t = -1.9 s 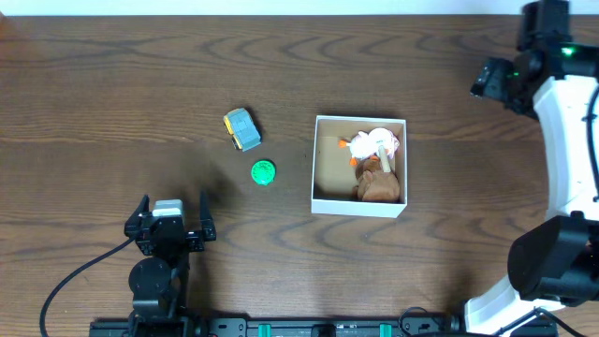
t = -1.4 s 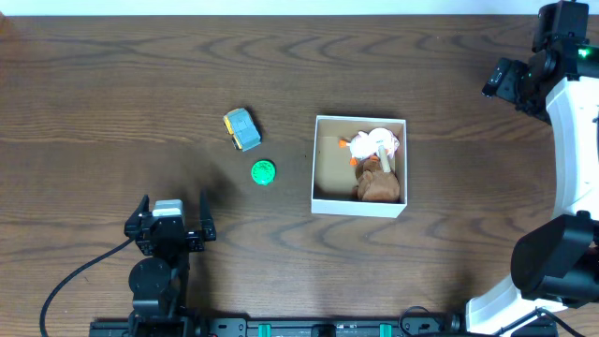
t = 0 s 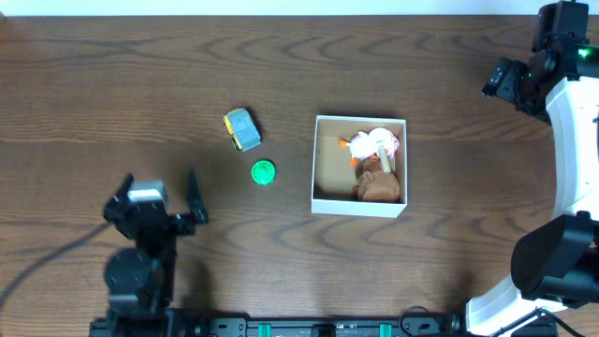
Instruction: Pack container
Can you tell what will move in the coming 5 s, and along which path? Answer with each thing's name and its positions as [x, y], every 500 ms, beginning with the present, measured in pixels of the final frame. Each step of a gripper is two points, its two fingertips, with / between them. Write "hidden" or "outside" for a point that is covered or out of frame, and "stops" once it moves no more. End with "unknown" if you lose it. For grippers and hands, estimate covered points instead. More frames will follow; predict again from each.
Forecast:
blue and yellow toy truck: [242, 129] [242, 129] [242, 129] [242, 129] [242, 129] [242, 129] [242, 129] [241, 130] [238, 128] [252, 116] [283, 115]
robot's left gripper: [133, 174]/[190, 171] [147, 73]/[203, 73] [185, 70]/[230, 70] [226, 105]/[266, 98] [218, 116]/[257, 97] [224, 132]/[259, 114] [222, 133]/[257, 115] [222, 139]/[252, 124] [226, 135]/[245, 126] [224, 106]/[243, 99] [296, 120]/[316, 118]

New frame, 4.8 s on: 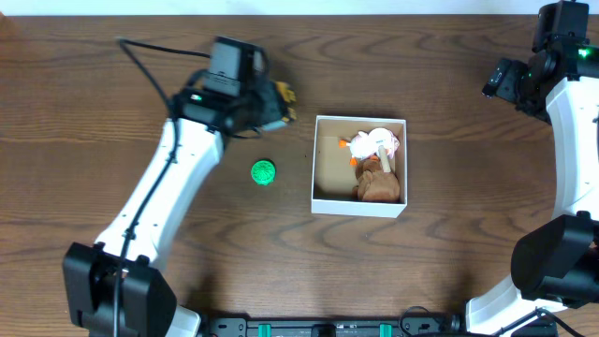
blue and yellow toy truck: [274, 106] [296, 128] [319, 151] [341, 173] [341, 178] [339, 182] stops
robot's left gripper: [261, 106]/[281, 101] [326, 139]/[346, 140] [335, 155]/[356, 157] [328, 171]/[348, 171] [324, 169]/[349, 170] [326, 165]/[350, 166] [305, 128]/[331, 125] [242, 142]/[281, 134] [242, 159]/[280, 158] [245, 155]/[284, 157] [244, 170]/[282, 174]

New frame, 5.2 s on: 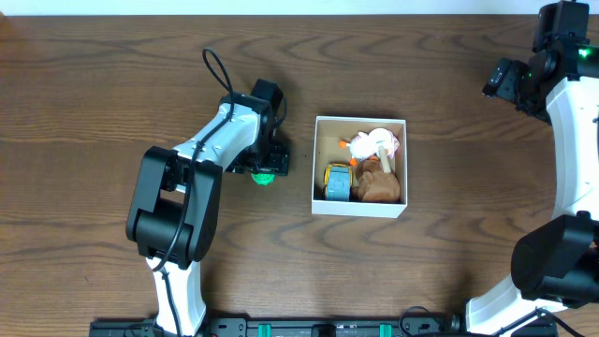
round green ridged toy: [263, 172] [262, 171] [261, 171] [262, 156] hidden hidden hidden hidden [347, 157] [332, 152] [326, 150]
robot's left gripper: [245, 170]/[280, 174] [252, 169]/[274, 171] [253, 168]/[273, 170] [253, 151]/[274, 153] [261, 97]/[284, 98] [307, 103]/[330, 106] [328, 118]/[349, 123] [328, 125]/[349, 131] [328, 123]/[355, 130] [320, 99]/[348, 105] [199, 83]/[229, 76]

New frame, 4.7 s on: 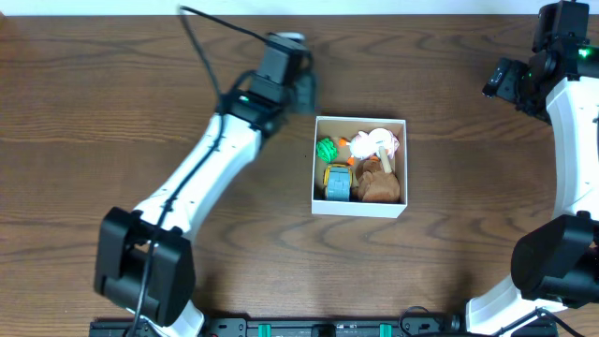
robot's left gripper: [282, 81]/[312, 83] [155, 90]/[186, 77] [129, 98]/[171, 77] stops
robot's right gripper: [499, 89]/[546, 111] [499, 89]/[546, 111] [499, 89]/[546, 111] [499, 89]/[546, 111] [499, 89]/[546, 111] [500, 89]/[548, 108] [533, 32]/[597, 54] [515, 104]/[571, 129] [482, 156]/[528, 175] [469, 174]/[515, 186] [454, 184]/[501, 191]

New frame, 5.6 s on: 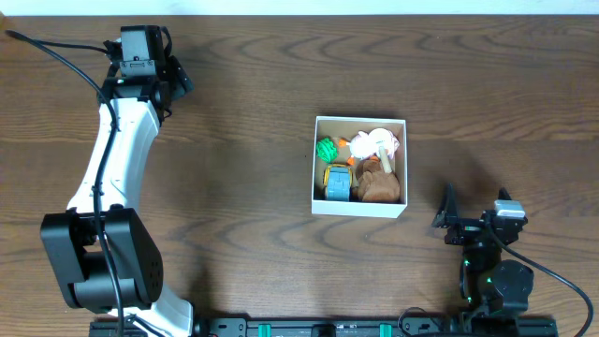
robot's left gripper: [129, 98]/[171, 77] [129, 98]/[171, 77] [129, 98]/[171, 77] [129, 98]/[171, 77] [120, 94]/[164, 71] [61, 150]/[118, 115] [79, 200]/[130, 168] [97, 197]/[141, 169] [110, 197]/[150, 173] [122, 205]/[162, 182] [128, 204]/[169, 183]

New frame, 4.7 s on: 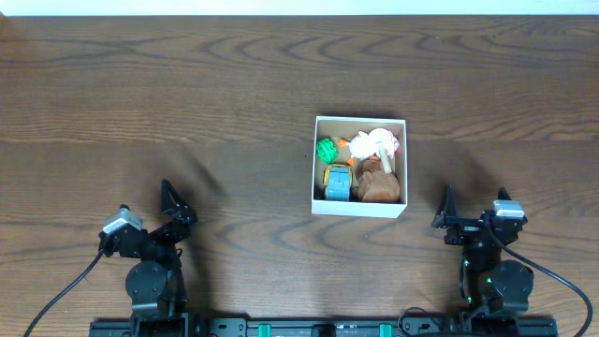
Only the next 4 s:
robot's left gripper: [125, 205]/[165, 183] [132, 202]/[174, 183] [138, 201]/[180, 184] [147, 198]/[190, 185] [152, 197]/[195, 185] stops

